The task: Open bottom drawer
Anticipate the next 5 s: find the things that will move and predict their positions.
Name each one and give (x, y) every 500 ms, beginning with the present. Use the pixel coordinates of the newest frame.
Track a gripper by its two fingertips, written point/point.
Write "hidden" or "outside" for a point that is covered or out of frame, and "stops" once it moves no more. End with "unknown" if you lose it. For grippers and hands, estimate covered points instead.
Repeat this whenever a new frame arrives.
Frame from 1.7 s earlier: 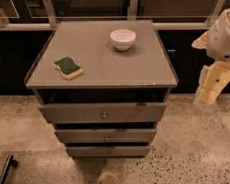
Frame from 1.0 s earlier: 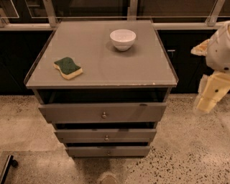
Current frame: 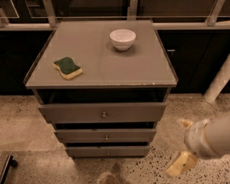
robot gripper with yellow fingers: (179, 121)/(169, 174) (177, 127)/(166, 178) (173, 132)/(161, 177) (168, 135)/(154, 172) (165, 138)/(146, 167) (159, 142)/(146, 160) (153, 147)/(147, 154) (147, 153)/(146, 155) (138, 165)/(138, 167) (134, 169)/(134, 171) (135, 167)/(134, 169)

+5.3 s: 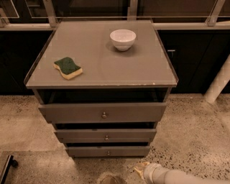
robot gripper with yellow fingers: (135, 166)/(134, 168) (134, 156)/(133, 158) (134, 156)/(133, 158) (134, 156)/(133, 157) (134, 154)/(133, 155) (134, 152)/(133, 153) (135, 148)/(134, 149) (136, 146)/(136, 147) (137, 144)/(136, 146) stops

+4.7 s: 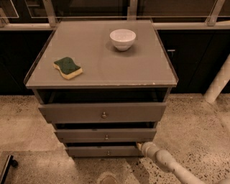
gray drawer with metal knob: (108, 149) (108, 150) (107, 151) (107, 152) (107, 153) (107, 155) stops
robot gripper with yellow fingers: (137, 142)/(136, 144) (136, 143)/(136, 145) (136, 144)/(135, 146) (136, 145)/(135, 147) (136, 148)/(135, 150) (137, 152)/(136, 154) (137, 152)/(136, 153) (136, 148)/(135, 150) (135, 148)/(135, 149) (134, 150)/(133, 152) (133, 151)/(133, 153)

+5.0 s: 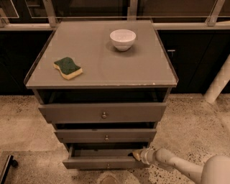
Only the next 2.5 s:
robot gripper with yellow fingers: (133, 151)/(133, 153) (135, 157)/(134, 159) (137, 158)/(136, 159) (139, 156)/(139, 158) stops

